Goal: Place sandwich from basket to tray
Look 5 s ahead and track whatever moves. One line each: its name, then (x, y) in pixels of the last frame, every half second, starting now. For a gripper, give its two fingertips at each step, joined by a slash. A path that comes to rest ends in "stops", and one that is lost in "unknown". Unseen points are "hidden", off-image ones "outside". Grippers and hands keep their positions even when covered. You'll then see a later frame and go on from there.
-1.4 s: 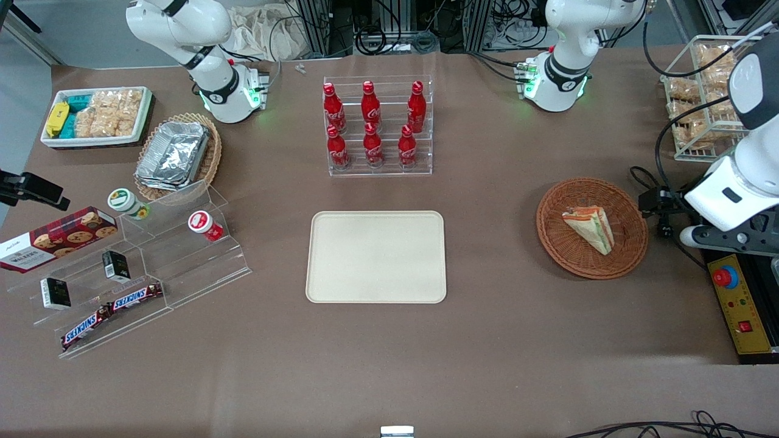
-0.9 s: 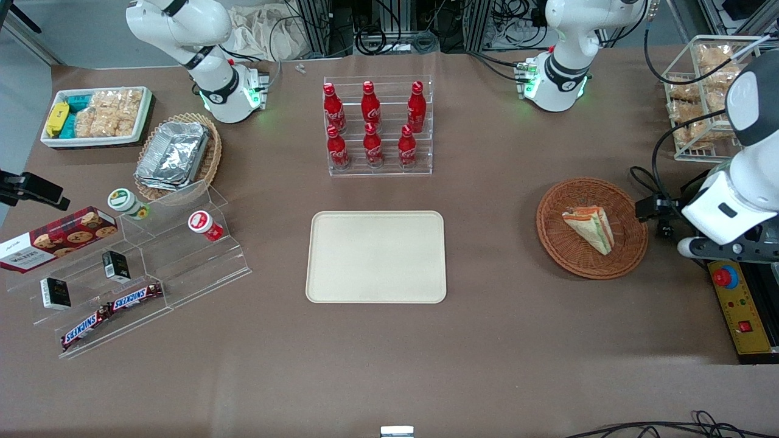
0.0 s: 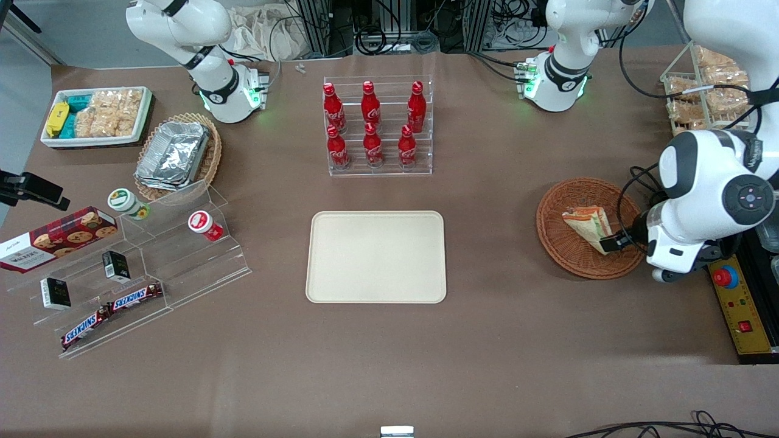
wrapped triangular sandwich: (590, 227) (590, 227) (590, 227) (597, 232) (609, 240) (622, 248) hidden hidden hidden hidden (428, 255)
gripper: (607, 247)/(638, 230) (591, 238)/(616, 216) (584, 235)/(607, 213) (584, 240)/(600, 221) (594, 239)/(600, 232) (622, 250)/(627, 244) (529, 245)/(536, 242) (426, 251)/(432, 250) (424, 253)/(431, 252) (415, 264)/(445, 260) (502, 270)/(542, 253)

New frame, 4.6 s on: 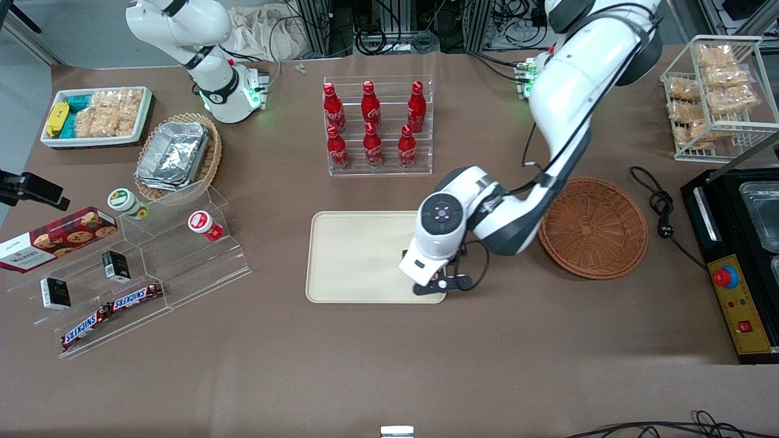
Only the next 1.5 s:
gripper: (417, 268)/(451, 263) (512, 267)/(552, 250) (577, 219)/(622, 210) (625, 190)/(671, 190)

